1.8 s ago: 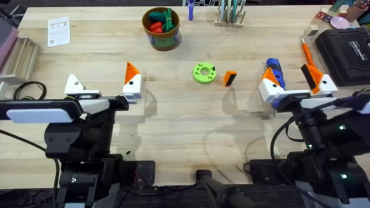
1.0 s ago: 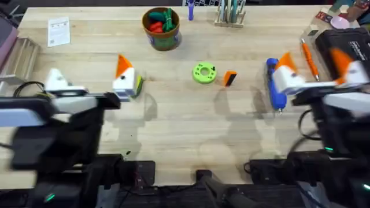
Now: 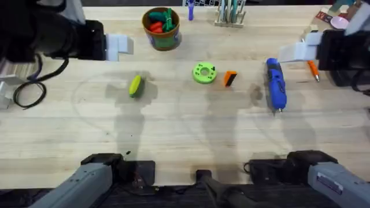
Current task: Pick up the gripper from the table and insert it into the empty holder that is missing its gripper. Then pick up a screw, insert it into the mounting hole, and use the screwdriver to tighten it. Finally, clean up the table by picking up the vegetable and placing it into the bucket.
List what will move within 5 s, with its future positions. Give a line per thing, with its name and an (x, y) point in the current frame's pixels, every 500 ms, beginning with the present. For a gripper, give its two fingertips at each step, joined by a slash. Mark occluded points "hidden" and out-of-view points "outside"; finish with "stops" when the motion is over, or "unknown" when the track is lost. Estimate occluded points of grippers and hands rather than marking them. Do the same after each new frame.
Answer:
left gripper: (72, 53)/(124, 47) (82, 60)/(129, 57) (101, 70)/(139, 76) (107, 75)/(141, 84) (116, 78)/(138, 88) (121, 72)/(132, 81) (107, 47)/(121, 53) (97, 36)/(112, 40) (82, 37)/(127, 39) (78, 38)/(131, 39) (78, 38)/(131, 39)
right gripper: (283, 58)/(332, 57) (272, 65)/(318, 65) stops

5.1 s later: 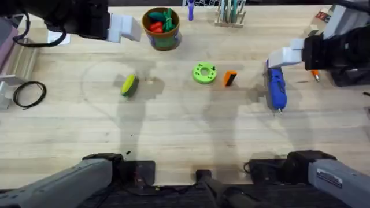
left gripper: (78, 38)/(131, 39) (61, 24)/(123, 17) (64, 30)/(134, 20) (69, 44)/(137, 43) (69, 56)/(136, 54) (101, 67)/(156, 80) (132, 77)/(176, 105) (152, 84)/(189, 122) (154, 85)/(190, 125) (150, 83)/(187, 121) (150, 83)/(187, 121)

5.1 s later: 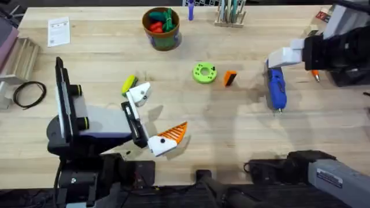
right gripper: (272, 65)/(318, 65) (272, 65)/(318, 65) (272, 65)/(318, 65) (272, 65)/(318, 65) (268, 66)/(314, 65) (260, 67)/(305, 67) (244, 74)/(287, 73) (229, 78)/(265, 75) (222, 79)/(255, 76) (222, 76)/(254, 74) (219, 79)/(249, 76)

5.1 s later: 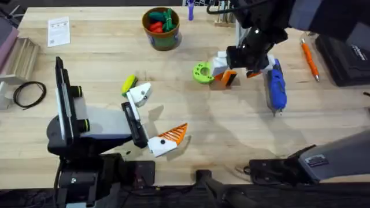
orange gripper finger with black pad: (230, 78) (229, 78) (229, 78) (232, 79) (231, 51) (202, 37) (195, 50) (182, 77) (172, 91) (166, 96) (163, 94)
right gripper: (218, 80)/(247, 76) (223, 79)/(242, 77) (228, 78)/(236, 77) (233, 79)/(238, 78) (231, 51)/(236, 55) (203, 38)/(210, 45) (199, 53)/(205, 60) (190, 75)/(193, 82) (181, 87)/(185, 93) (176, 91)/(180, 97) (172, 89)/(176, 96)

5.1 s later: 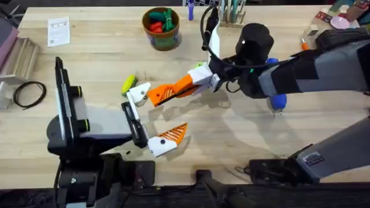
orange gripper finger with black pad: (162, 94) (161, 94) (158, 93) (155, 93) (152, 94) stops
left gripper: (150, 83)/(187, 122) (150, 83)/(187, 122) (149, 83)/(186, 121) (149, 83)/(186, 121) (149, 83)/(186, 121) (149, 83)/(186, 121) (166, 89)/(187, 122) (171, 91)/(187, 122) stops
right gripper: (172, 89)/(176, 95) (170, 89)/(174, 95) (167, 87)/(171, 95) (163, 88)/(167, 95) (158, 88)/(163, 95) (154, 88)/(160, 95) (157, 79)/(168, 93) (188, 69)/(207, 79) (202, 64)/(226, 68) (211, 61)/(239, 57) (207, 67)/(229, 65)

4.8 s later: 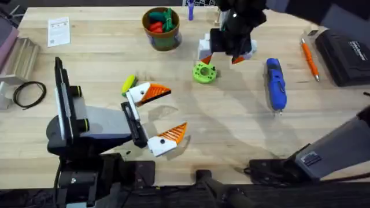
small black screw: (214, 69) (214, 69) (214, 69) (214, 69) (214, 69) (214, 69) (213, 69) (216, 66) (218, 50) (195, 40) hidden
right gripper: (207, 65)/(232, 63) (206, 70)/(224, 68) (208, 70)/(224, 70) (208, 70)/(219, 69) (210, 70)/(216, 70) (212, 70)/(215, 70) (212, 70)/(215, 70) (215, 66)/(217, 67) (217, 48)/(220, 48) (194, 38)/(197, 39) (159, 63)/(162, 64)

